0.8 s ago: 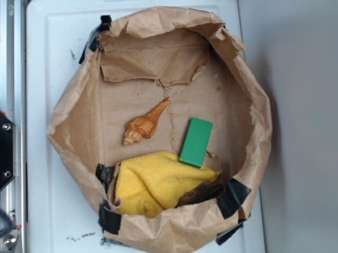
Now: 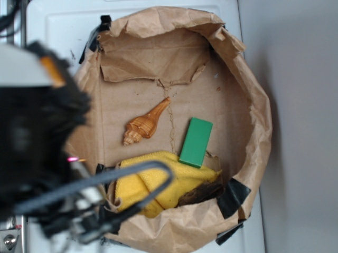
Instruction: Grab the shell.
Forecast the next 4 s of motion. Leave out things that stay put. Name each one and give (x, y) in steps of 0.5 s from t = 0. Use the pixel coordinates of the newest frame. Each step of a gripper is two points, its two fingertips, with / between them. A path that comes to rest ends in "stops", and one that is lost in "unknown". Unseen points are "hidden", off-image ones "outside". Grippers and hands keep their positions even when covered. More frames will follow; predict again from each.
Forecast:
orange spiral seashell: (144, 124) hidden hidden (144, 124) hidden hidden (149, 129) (146, 119) (145, 114)
black robot gripper: (61, 108)/(74, 171) (110, 104)/(122, 170) (158, 100)/(170, 169) (139, 99)/(157, 160) (134, 98)/(152, 156) (141, 103)/(156, 155) (147, 118)/(158, 140) (141, 107)/(154, 133) (137, 100)/(151, 129)

